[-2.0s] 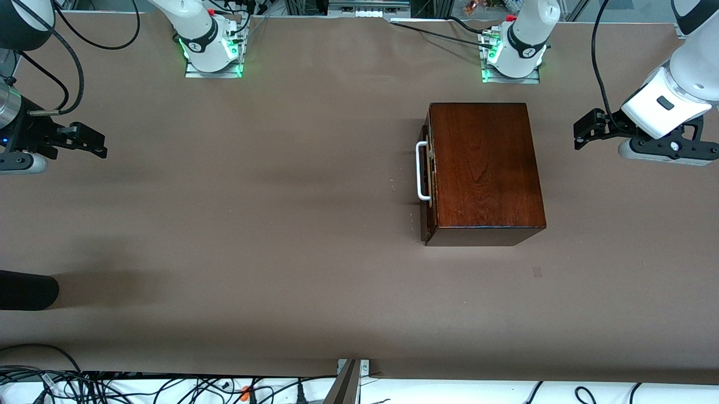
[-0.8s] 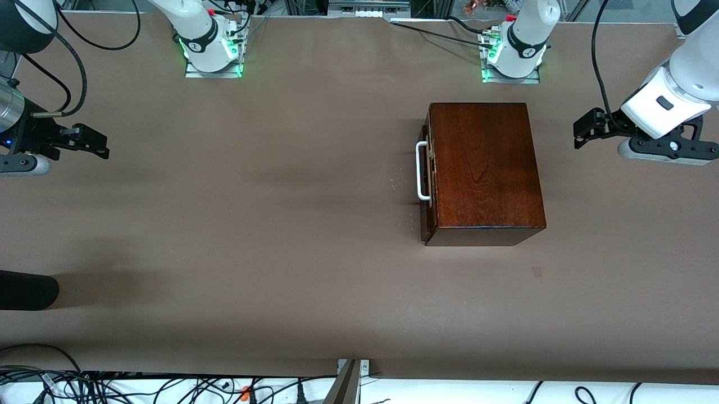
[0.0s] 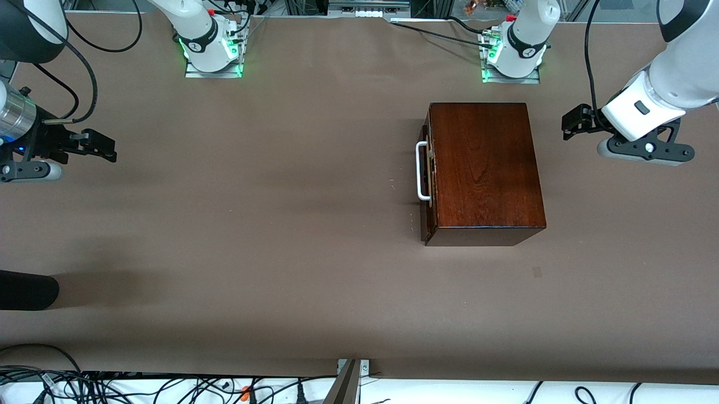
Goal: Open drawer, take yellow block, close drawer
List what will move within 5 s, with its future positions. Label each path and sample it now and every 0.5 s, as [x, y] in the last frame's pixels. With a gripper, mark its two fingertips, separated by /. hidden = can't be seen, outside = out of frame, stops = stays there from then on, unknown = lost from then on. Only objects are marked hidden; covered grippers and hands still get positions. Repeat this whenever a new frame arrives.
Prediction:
robot's left gripper: [567, 135]/[612, 141] [529, 141]/[571, 150] [433, 155]/[470, 161] [400, 161]/[434, 164] [396, 167]/[428, 169] [396, 171]/[427, 172] [396, 171]/[427, 172] [392, 169]/[423, 171] [390, 169]/[420, 171] [380, 170]/[410, 171] [364, 172]/[395, 171]

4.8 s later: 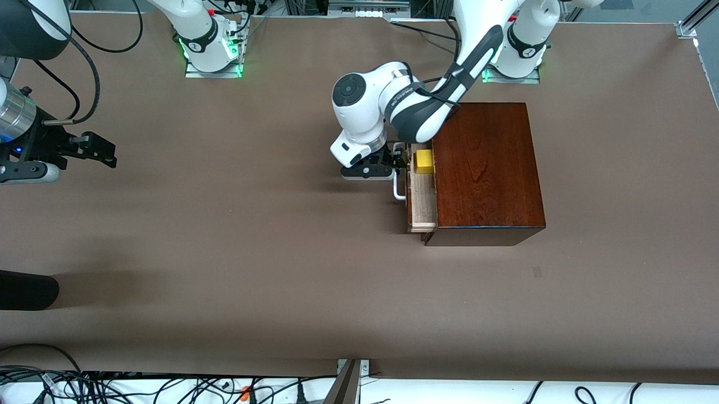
robot's left gripper: [367, 171]/[397, 171] [357, 174]/[387, 173] [356, 176]/[387, 175] [358, 167]/[392, 165] [411, 162]/[451, 163] [505, 153]/[549, 161] [569, 144]/[613, 155] [567, 141]/[611, 150] [571, 144]/[615, 150] stops
robot's right gripper: [67, 165]/[112, 164] [65, 164]/[111, 163] [65, 164]/[110, 163] [65, 164]/[110, 163] [68, 164]/[113, 162] [139, 150]/[179, 160] [231, 128]/[259, 153] [337, 120]/[342, 155] [406, 133]/[403, 165] [414, 141]/[413, 171] [414, 147]/[416, 175]

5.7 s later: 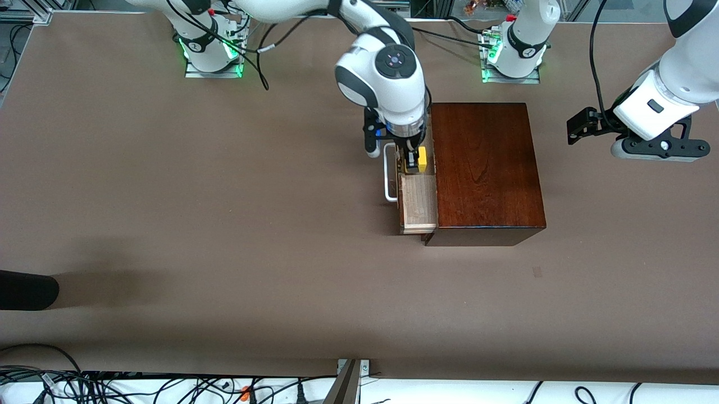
yellow block: [418, 159] [373, 147] [256, 157] [190, 160] [137, 166] [127, 176] [134, 178] stops
robot's left gripper: [571, 140]/[616, 142] [568, 137]/[613, 141] [568, 137]/[614, 141] [564, 136]/[609, 140] [559, 135]/[605, 140] [558, 135]/[604, 140] [548, 132]/[594, 139] stops
robot's right gripper: [413, 149]/[414, 167] [364, 138]/[368, 159] [241, 151]/[256, 168] [161, 143]/[179, 152] [125, 166]/[142, 169] [119, 175]/[136, 176] [126, 179]/[141, 179] stops

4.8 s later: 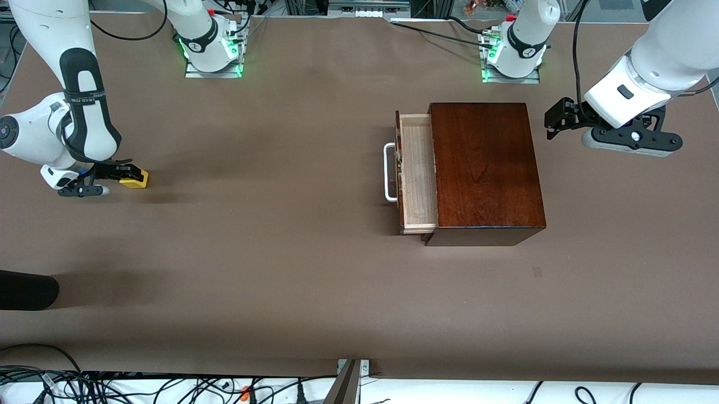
robot's left gripper: [550, 135]/[596, 141] [550, 135]/[596, 141] [550, 135]/[596, 141] [550, 133]/[596, 143] [507, 130]/[541, 155] [432, 136]/[450, 170] [383, 151]/[386, 185] [376, 154]/[374, 185] [378, 155]/[374, 186] [383, 156]/[378, 186] [394, 158]/[390, 188]
robot's right gripper: [126, 179]/[142, 178] [124, 182]/[139, 181] [115, 170]/[130, 170] [117, 171]/[135, 171] [100, 186]/[128, 187] [52, 191]/[85, 196] [41, 187]/[78, 198] [33, 169]/[71, 179] [40, 166]/[80, 175] stops

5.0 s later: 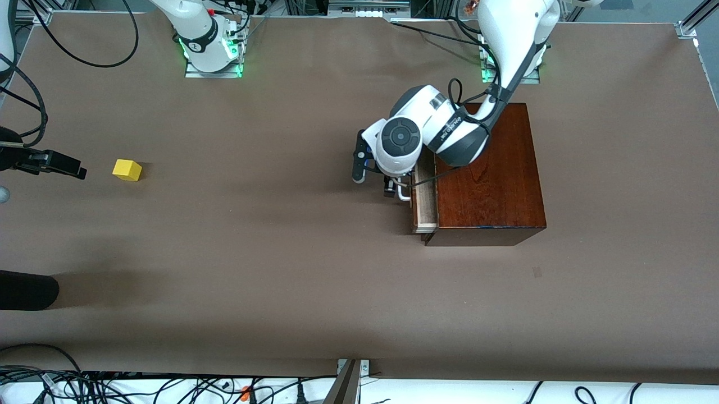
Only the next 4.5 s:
robot's left gripper: [393, 157]/[389, 188] [408, 164]/[406, 196] [412, 166]/[411, 198] [417, 166]/[416, 199] [433, 149]/[436, 185] [489, 141]/[515, 174] [553, 134]/[596, 150] [583, 135]/[628, 140] [578, 136]/[623, 142] [578, 134]/[623, 140]

